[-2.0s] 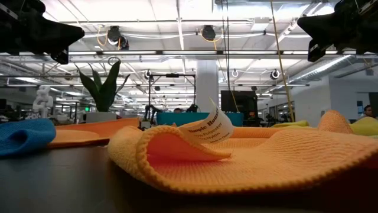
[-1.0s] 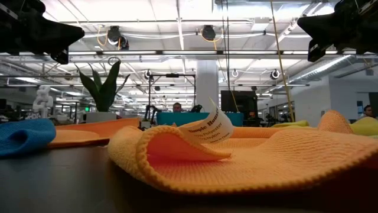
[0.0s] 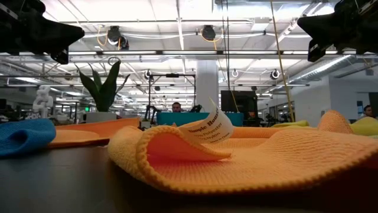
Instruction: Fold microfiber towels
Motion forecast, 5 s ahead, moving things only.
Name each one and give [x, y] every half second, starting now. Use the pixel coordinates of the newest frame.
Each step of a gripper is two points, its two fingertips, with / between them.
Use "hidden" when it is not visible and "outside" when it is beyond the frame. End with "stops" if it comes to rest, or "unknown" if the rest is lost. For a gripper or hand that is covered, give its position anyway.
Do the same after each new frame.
orange microfiber towel with white tag: [242, 154] [242, 154] [242, 154] [242, 154] [242, 154] [242, 154] [242, 154] [242, 154] [241, 153] [235, 149] [230, 144]
left gripper: [84, 34]/[82, 30] [84, 26]/[81, 21] [93, 41]/[92, 37] [124, 63]/[126, 57] [156, 85]/[160, 78] [164, 112]/[172, 106] [165, 134]/[178, 130] [177, 127]/[180, 125] [179, 118]/[181, 116] [179, 86]/[181, 84] [174, 62]/[176, 59]
right gripper: [297, 23]/[299, 19] [297, 23]/[299, 19] [297, 23]/[299, 19] [297, 23]/[299, 19] [297, 23]/[299, 19] [297, 23]/[299, 19] [297, 23]/[299, 19] [297, 23]/[299, 19] [297, 23]/[299, 19] [296, 22]/[298, 18] [294, 36]/[295, 33]

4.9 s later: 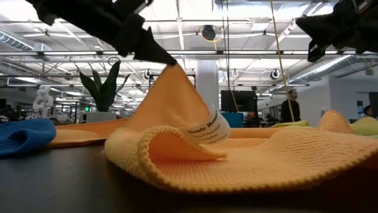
orange microfiber towel with white tag: [230, 144] [228, 142] [228, 142] [228, 142] [228, 142] [228, 142] [226, 139] [224, 133] [224, 108] [234, 79] [236, 76]
left gripper: [175, 64]/[177, 62] [173, 51]/[174, 49] [173, 50]/[174, 48] [173, 51]/[174, 48] [172, 53]/[174, 50] [172, 54]/[174, 51] [170, 48]/[172, 45] [166, 39]/[168, 36] [158, 16]/[160, 14] [155, 0]/[157, 0] outside
right gripper: [295, 22]/[297, 19] [289, 92]/[286, 89] [283, 118]/[278, 115] [278, 125]/[273, 123] [273, 128]/[269, 126] [268, 131]/[265, 128] [262, 108]/[259, 105] [257, 80]/[255, 77] [267, 29]/[265, 27] [275, 0]/[273, 0] outside

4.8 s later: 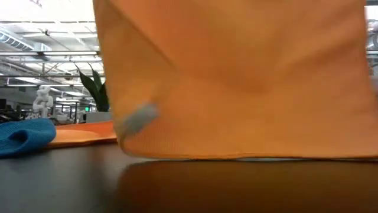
orange microfiber towel with white tag: [239, 68] [232, 87] [224, 106] [219, 119] [219, 123] [220, 125] [222, 127] [221, 130] [220, 137] [214, 143] [214, 143]
left gripper: outside outside outside [142, 62]/[145, 60] [144, 63]/[146, 60] [135, 63]/[138, 60] [124, 64]/[127, 60] [106, 72]/[109, 67] [91, 65]/[96, 60] [113, 70]/[118, 64] [144, 82]/[148, 76]
right gripper: outside outside outside [272, 38]/[269, 35] [275, 46]/[273, 42] [296, 54]/[293, 50] [320, 62]/[317, 58] [346, 89]/[343, 85] [373, 95]/[347, 93] [321, 91]/[315, 86] [281, 105]/[276, 102]

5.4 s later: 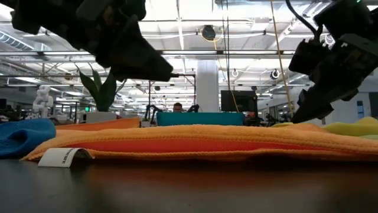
orange microfiber towel with white tag: [214, 143] [221, 140] [229, 137] [235, 133] [240, 129] [246, 125] [245, 125] [256, 112] [257, 108] [255, 108] [253, 107]
left gripper: [168, 80]/[173, 69] [181, 73]/[186, 61] [194, 66]/[200, 54] [221, 65]/[221, 57] [251, 65]/[244, 64] [279, 64]/[266, 70] [279, 64]/[275, 69] [274, 47]/[272, 52] [267, 43]/[265, 47] [260, 42]/[258, 46] [253, 41]/[252, 46]
right gripper: [295, 124]/[291, 121] [293, 111]/[290, 107] [291, 97]/[288, 94] [289, 86]/[285, 82] [286, 74]/[283, 70] [283, 64]/[280, 59] [285, 63]/[279, 57] [324, 73]/[309, 59] [335, 76]/[324, 65] [336, 76]/[333, 72] [338, 76]/[341, 80]

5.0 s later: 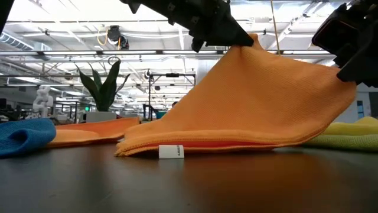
orange microfiber towel with white tag: [253, 107] [251, 95] [245, 69] [235, 62] [198, 93] [190, 102] [200, 117] [198, 122] [175, 118] [156, 109] [152, 99]
left gripper: [253, 41]/[252, 46] [245, 30]/[243, 34] [236, 0]/[234, 2] outside outside [172, 23]/[174, 21] [177, 70]/[179, 68] [181, 79]/[183, 76] [178, 57]/[180, 54] [175, 35]/[178, 30] [172, 20]/[175, 15]
right gripper: [338, 76]/[341, 80] [331, 57]/[334, 61] [331, 13]/[333, 17] outside outside [256, 41]/[252, 39] [252, 76]/[249, 74] [252, 85]/[249, 82] [253, 78]/[251, 72] [250, 76]/[258, 62] [232, 87]/[242, 76]

